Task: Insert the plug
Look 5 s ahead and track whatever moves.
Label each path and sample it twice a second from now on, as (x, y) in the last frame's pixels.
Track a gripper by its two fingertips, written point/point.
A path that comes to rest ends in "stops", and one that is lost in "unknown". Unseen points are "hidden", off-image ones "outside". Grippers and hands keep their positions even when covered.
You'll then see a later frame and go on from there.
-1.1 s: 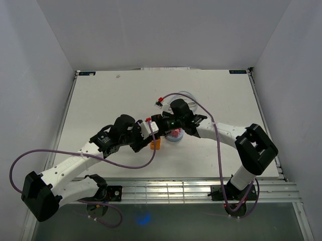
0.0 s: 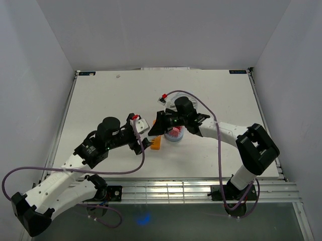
white cube plug adapter: (151, 137) (157, 131) (158, 128) (157, 125) (158, 125) (158, 125) (157, 126) (153, 124) (149, 126) (149, 125) (152, 131)
robot's left gripper: (144, 127)/(152, 143) (147, 116)/(159, 124) (149, 120)/(154, 123) (150, 122)/(153, 126) (156, 125)/(158, 127) (157, 124)/(159, 126) (157, 127)/(158, 129) (149, 122)/(153, 125) (144, 125)/(148, 129) (147, 121)/(150, 127) (149, 127)/(150, 134)
robot's right gripper: (148, 133)/(151, 132) (158, 129)/(161, 127) (160, 128)/(161, 125) (158, 126)/(159, 123) (157, 125)/(158, 123) (158, 126)/(159, 123) (159, 130)/(160, 123) (167, 128)/(170, 122) (175, 121)/(184, 118) (179, 122)/(188, 120) (181, 122)/(190, 120)

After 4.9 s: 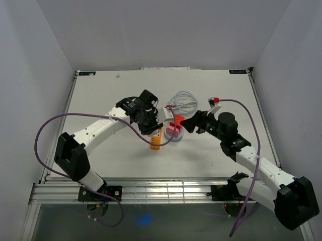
robot's left gripper: (149, 127)/(150, 133) (152, 124)/(152, 131) (151, 126)/(152, 132) (154, 126)/(155, 132) (154, 127)/(154, 133) (155, 127)/(155, 134) (155, 126)/(155, 135) (157, 121)/(156, 133) (155, 109)/(161, 126) (128, 111)/(145, 113) (117, 132)/(132, 128)
robot's right gripper: (181, 122)/(190, 120) (182, 121)/(191, 120) (189, 118)/(199, 118) (190, 119)/(199, 119) (190, 119)/(200, 119) (192, 119)/(201, 120) (193, 119)/(202, 120) (193, 119)/(202, 119) (191, 119)/(203, 120) (197, 114)/(211, 114) (204, 124)/(219, 125)

